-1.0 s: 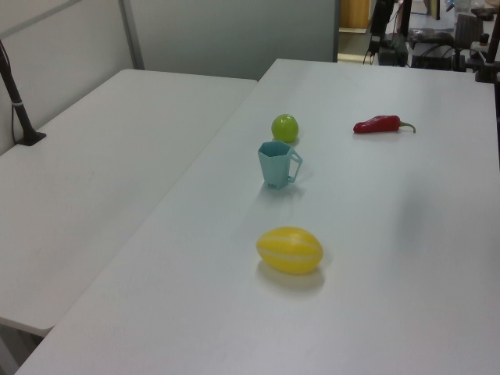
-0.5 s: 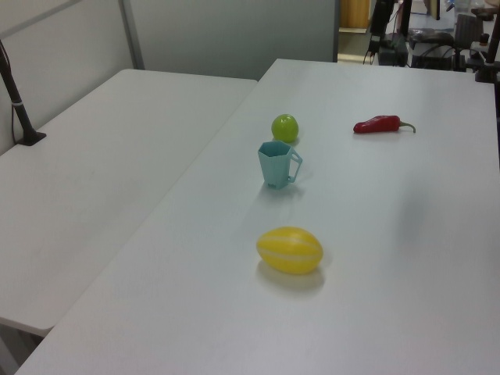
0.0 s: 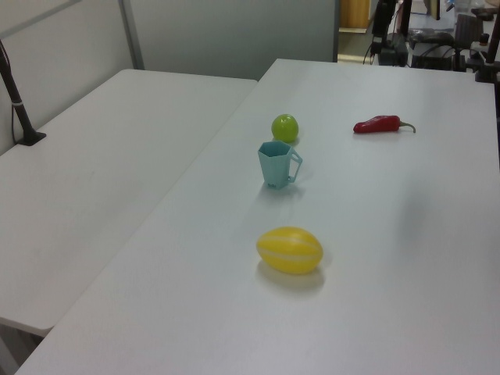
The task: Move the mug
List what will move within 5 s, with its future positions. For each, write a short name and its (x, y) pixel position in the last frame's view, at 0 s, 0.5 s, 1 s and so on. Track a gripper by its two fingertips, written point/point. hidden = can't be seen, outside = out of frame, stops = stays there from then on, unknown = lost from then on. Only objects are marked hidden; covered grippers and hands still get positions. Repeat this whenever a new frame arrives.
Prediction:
teal hexagonal mug: (277, 163) (277, 163) (277, 163) (277, 163) (277, 163) (277, 163) (277, 163) (277, 163) (277, 163) (273, 163) (272, 151)
gripper: (381, 40)/(374, 52) (380, 47)/(374, 60) (354, 75)/(344, 88) (324, 106)/(311, 120) (315, 130)/(302, 144) (308, 148)/(296, 161) (303, 159)/(293, 170) (300, 169)/(294, 178) (296, 168)/(291, 175) (294, 169)/(291, 173) (293, 159)/(290, 163)

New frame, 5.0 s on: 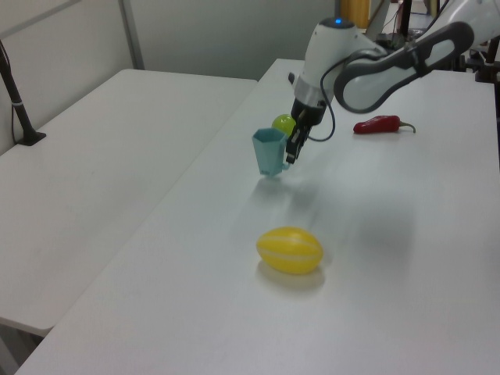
teal hexagonal mug: (272, 151) (286, 102) (327, 77) (372, 114) (380, 150) (380, 163) (380, 163) (382, 164) stops
gripper: (293, 158)/(290, 162) (309, 108)/(306, 111) (352, 82)/(349, 85) (397, 115)/(396, 120) (404, 153)/(403, 158) (404, 166)/(403, 170) (404, 165)/(403, 170) (404, 163)/(403, 171) (408, 155)/(404, 173) (403, 98)/(394, 113) (412, 31)/(398, 41)

